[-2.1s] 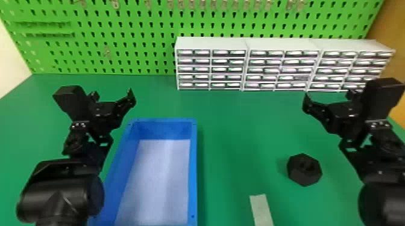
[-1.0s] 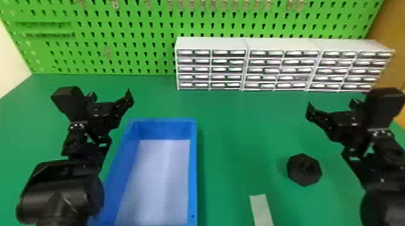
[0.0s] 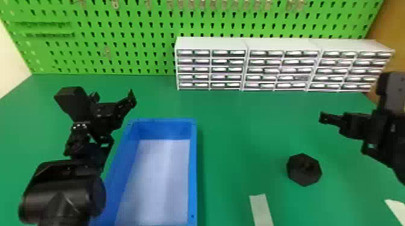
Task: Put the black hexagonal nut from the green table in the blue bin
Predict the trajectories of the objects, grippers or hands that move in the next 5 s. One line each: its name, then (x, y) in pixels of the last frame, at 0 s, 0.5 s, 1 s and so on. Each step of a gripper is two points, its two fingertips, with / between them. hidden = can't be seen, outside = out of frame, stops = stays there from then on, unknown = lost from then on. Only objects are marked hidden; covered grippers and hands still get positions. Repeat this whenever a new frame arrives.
robot's right gripper: (322, 115)/(358, 120) (325, 126)/(362, 131) (328, 135)/(365, 142) (325, 141)/(361, 148) (318, 156)/(353, 163) (316, 164)/(351, 171) (314, 160)/(348, 167) (313, 157)/(346, 164) (311, 159)/(344, 167) (309, 162)/(340, 170) (306, 166)/(338, 173)

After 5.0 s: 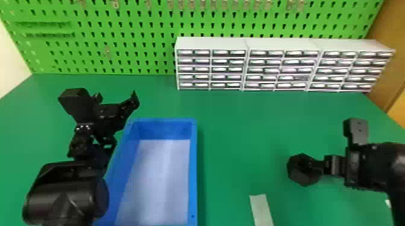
black hexagonal nut: (304, 170) (305, 170) (308, 169) (304, 158) (301, 142) (295, 122) (284, 107) (267, 98) (249, 98) (232, 99) (213, 104)
robot's right gripper: (306, 166)/(338, 173) (308, 169)/(326, 174) (312, 170)/(320, 171) (307, 160)/(315, 161) (306, 143)/(313, 145) (299, 121)/(306, 121) (286, 105)/(293, 106) (270, 97)/(277, 97) (251, 95)/(258, 95) (234, 97)/(240, 97) (216, 101)/(222, 100)

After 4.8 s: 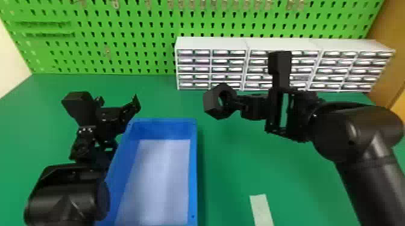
black hexagonal nut: (220, 101) (202, 108) (189, 118) (179, 132) (173, 142) (170, 148) (160, 149) (147, 144) stops
robot's right gripper: (223, 99)/(229, 98) (205, 106)/(211, 105) (191, 116)/(197, 115) (179, 130)/(184, 128) (174, 141)/(179, 139) (174, 143)/(180, 141) (173, 144)/(188, 138) (182, 131)/(199, 125) (205, 105)/(222, 102) (224, 94)/(242, 92) (251, 87)/(271, 86)

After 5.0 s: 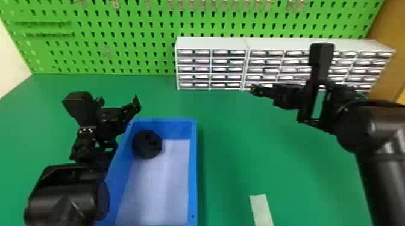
robot's right gripper: (251, 87)/(271, 86) (276, 86)/(296, 86) (288, 91)/(310, 91) (298, 95)/(322, 94) (300, 103)/(324, 101) (299, 105)/(323, 102) (296, 106)/(320, 104) (291, 107)/(315, 104) stops

